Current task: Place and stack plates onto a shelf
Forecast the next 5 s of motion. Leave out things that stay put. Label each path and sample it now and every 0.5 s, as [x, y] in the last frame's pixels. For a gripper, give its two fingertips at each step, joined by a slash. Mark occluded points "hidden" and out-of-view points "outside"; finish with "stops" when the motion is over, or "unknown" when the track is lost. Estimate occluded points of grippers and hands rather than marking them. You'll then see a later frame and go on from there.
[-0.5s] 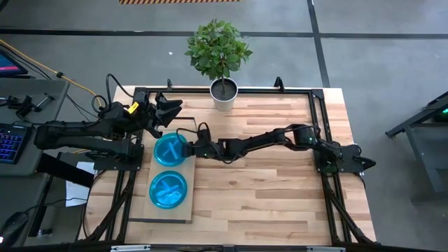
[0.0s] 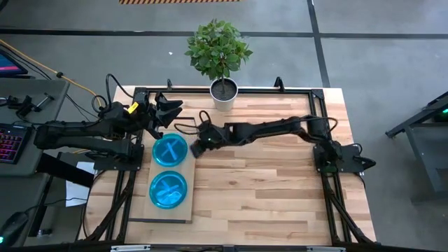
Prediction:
robot's left gripper: [183, 102]/[182, 107] [188, 104]/[188, 109] [194, 109]/[194, 114] [193, 116]/[192, 121] [184, 127]/[184, 127] [174, 128]/[174, 128] [177, 134]/[177, 134] [181, 140]/[181, 140] stops
robot's right gripper: [191, 145]/[197, 142] [253, 150]/[257, 143] [277, 143]/[279, 140] [280, 134]/[279, 130] [280, 135]/[279, 130] [279, 136]/[279, 131] [280, 136]/[279, 131] [280, 137]/[279, 133] [280, 139]/[278, 135] [283, 149]/[281, 145] [291, 146]/[291, 145]

